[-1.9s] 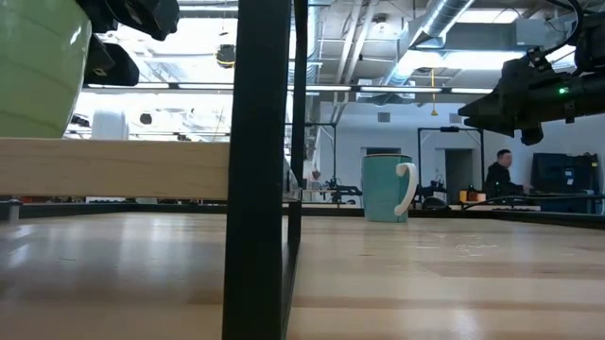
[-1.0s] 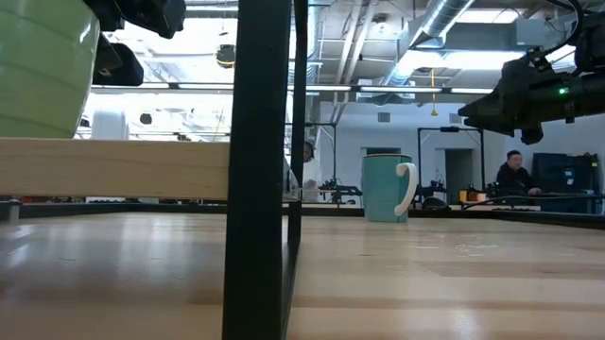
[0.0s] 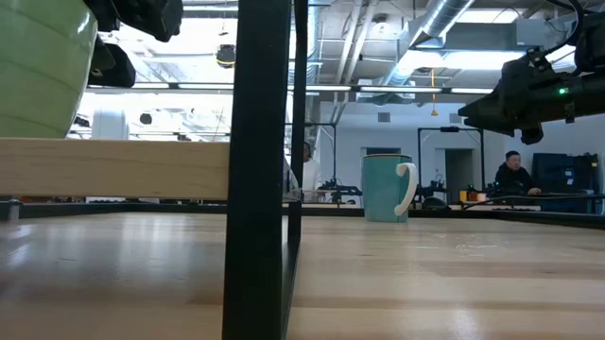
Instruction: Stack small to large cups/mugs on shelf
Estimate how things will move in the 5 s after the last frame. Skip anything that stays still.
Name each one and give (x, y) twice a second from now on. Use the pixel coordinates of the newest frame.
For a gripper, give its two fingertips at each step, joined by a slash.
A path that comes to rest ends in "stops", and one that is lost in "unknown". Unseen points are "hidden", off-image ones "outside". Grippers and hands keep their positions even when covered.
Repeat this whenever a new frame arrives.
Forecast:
robot's left gripper: (74, 116)/(69, 111) (76, 120)/(59, 103) (68, 109)/(49, 90) (64, 99)/(45, 79) (67, 84)/(48, 62) (61, 72)/(42, 47) (108, 37)/(96, 19) (204, 45)/(203, 46) (249, 41)/(250, 38) (247, 42)/(247, 36) (228, 83)/(228, 79)

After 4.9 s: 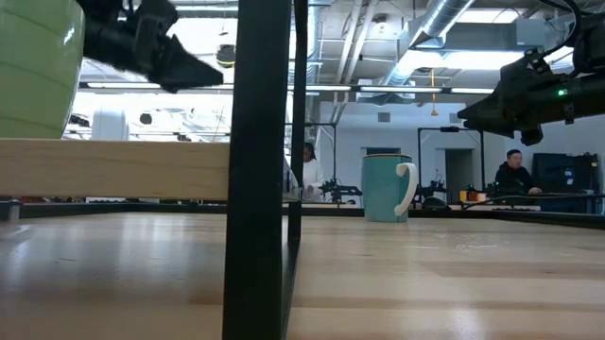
teal mug with white handle: (389, 188) (389, 188) (389, 188) (389, 188) (389, 188) (389, 188) (389, 188) (387, 185) (350, 167) (292, 160) (250, 175)
robot's left gripper: (229, 79)/(230, 75) (215, 116)/(218, 113) (212, 124)/(215, 122) (207, 135)/(210, 133) (201, 148)/(203, 146) (201, 148)/(202, 146) (201, 149)/(201, 147) (199, 151)/(200, 149) stops
robot's right gripper: (460, 116)/(466, 125) (460, 115)/(466, 126) (456, 95)/(461, 109) (420, 94)/(429, 106) (407, 138)/(421, 145) (401, 157)/(415, 163) (397, 167)/(407, 171) (399, 167)/(400, 168) (371, 147)/(372, 148) (304, 141)/(306, 142) (262, 150)/(263, 151)

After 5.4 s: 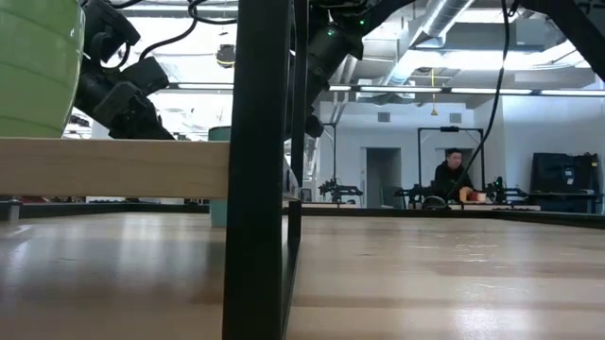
robot's left gripper: (196, 155)/(196, 153) (196, 155)/(196, 152) (196, 155)/(196, 152) (196, 154)/(197, 150) (198, 152)/(199, 148) (198, 151)/(199, 148) (202, 145)/(204, 140) (201, 148)/(203, 141) (207, 133)/(211, 119) (193, 84)/(201, 65) (214, 97)/(228, 79)
robot's right gripper: (261, 149)/(265, 152) (258, 141)/(265, 147) (260, 64)/(265, 73) outside (388, 4)/(391, 10) (419, 59)/(420, 66) (425, 74)/(426, 80) (425, 75)/(426, 81) stops

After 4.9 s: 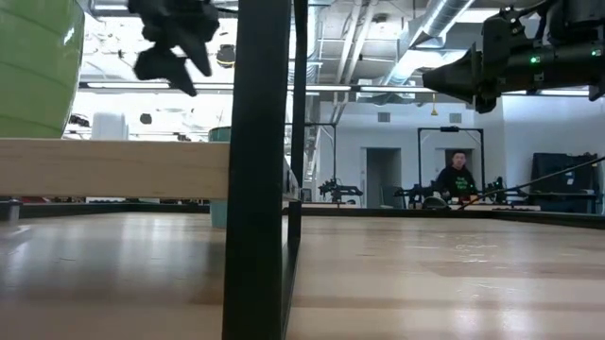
teal mug with white handle: (246, 177) (246, 177) (246, 177) (246, 177) (246, 177) (246, 177) (225, 176) (207, 174) (201, 174) stops
robot's left gripper: (202, 95)/(215, 77) (222, 127)/(238, 116) (222, 154)/(239, 146) (223, 152)/(239, 144) (223, 152)/(239, 144) (224, 152)/(237, 146) (228, 149)/(229, 149) (229, 147)/(229, 147) (231, 147)/(231, 147) (233, 147)/(232, 146) (226, 147)/(226, 145)
robot's right gripper: (425, 78)/(426, 84) (426, 92)/(427, 97) (426, 93)/(427, 98) (426, 96)/(427, 101) stops

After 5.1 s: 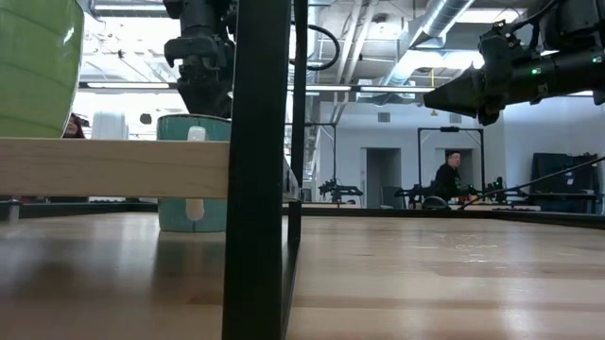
teal mug with white handle: (197, 173) (196, 173) (196, 173) (196, 171) (198, 164) (199, 157) (202, 135) (207, 90) (206, 66) (195, 65) (182, 52)
robot's left gripper: (223, 146)/(222, 144) (219, 149)/(216, 142) (207, 152)/(208, 145) (206, 152)/(210, 146) (201, 155)/(202, 154) (203, 154)/(203, 154) (225, 118)/(225, 118) (216, 78)/(216, 77) (231, 73)/(231, 73) (237, 65)/(237, 65) (224, 49)/(223, 48)

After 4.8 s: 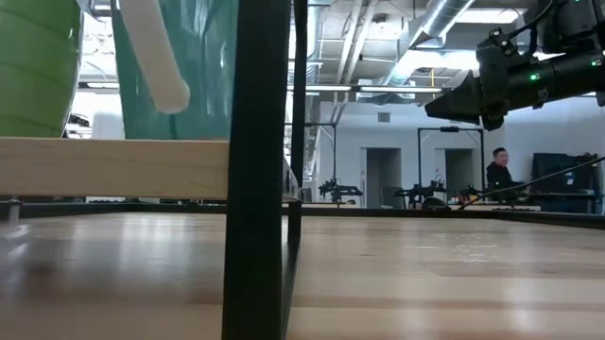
teal mug with white handle: (187, 55) (174, 47) (181, 59) (186, 69) (181, 67) stops
robot's left gripper: (228, 55)/(228, 54) (225, 58)/(225, 57) (240, 51)/(239, 42) (237, 50)/(234, 35) (236, 56)/(232, 41) (240, 54)/(237, 39) (239, 52)/(235, 31) (242, 63)/(230, 0) outside outside outside

